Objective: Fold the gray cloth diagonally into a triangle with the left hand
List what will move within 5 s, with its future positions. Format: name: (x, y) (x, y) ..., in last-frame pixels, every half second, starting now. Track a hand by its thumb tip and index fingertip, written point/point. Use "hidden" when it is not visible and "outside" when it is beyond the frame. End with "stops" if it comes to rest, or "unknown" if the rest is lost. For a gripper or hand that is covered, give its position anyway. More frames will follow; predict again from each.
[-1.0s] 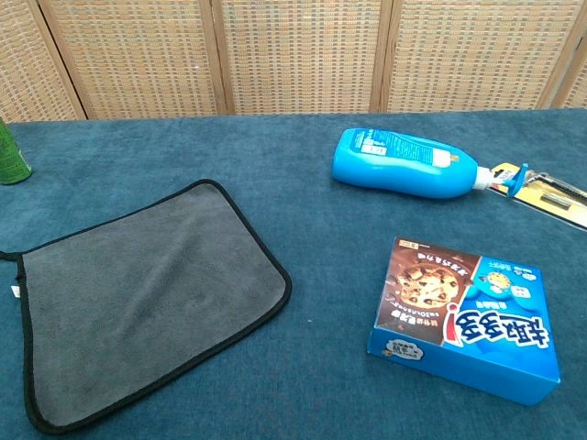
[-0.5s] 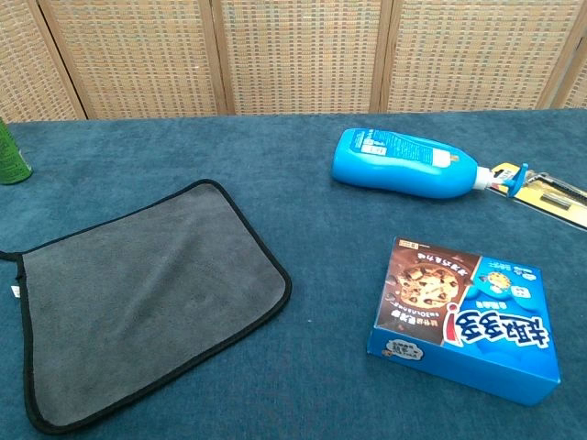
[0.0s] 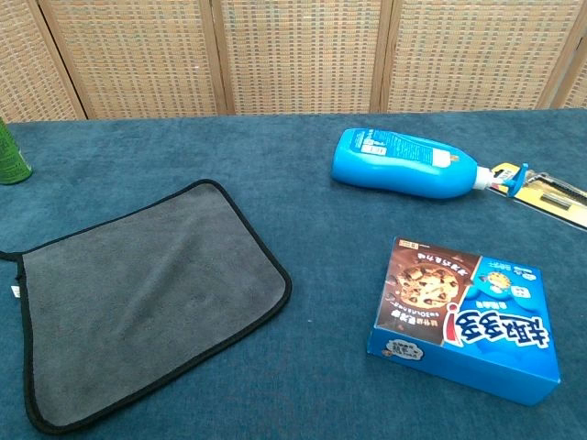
gray and green cloth: (138, 296) (138, 296) (138, 296) (138, 296) (138, 296) (138, 296) (138, 296) (138, 296) (138, 295) (139, 293) (145, 285)
left robot hand: outside outside outside outside (3, 400)/(52, 332) (20, 427)/(69, 365) (36, 438)/(79, 387) (52, 434)/(89, 385) (53, 423)/(72, 396) (57, 402)/(74, 384) (81, 340)/(89, 328)

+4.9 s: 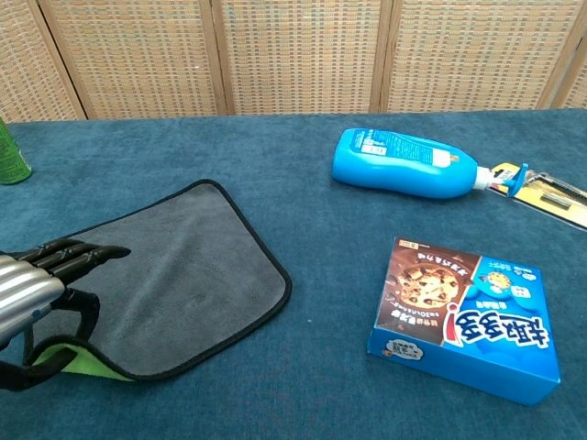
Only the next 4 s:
gray and green cloth: (143, 287) (155, 275) (167, 262) (172, 250) (174, 247) (174, 244) (174, 237) stops
left robot hand: (73, 352)/(81, 341) (113, 290)/(121, 276) (153, 231)/(162, 215) (172, 203)/(181, 188) (183, 198)/(190, 184) (188, 195)/(194, 182) (191, 186)/(197, 173) (192, 190)/(214, 157) (182, 181)/(207, 132)

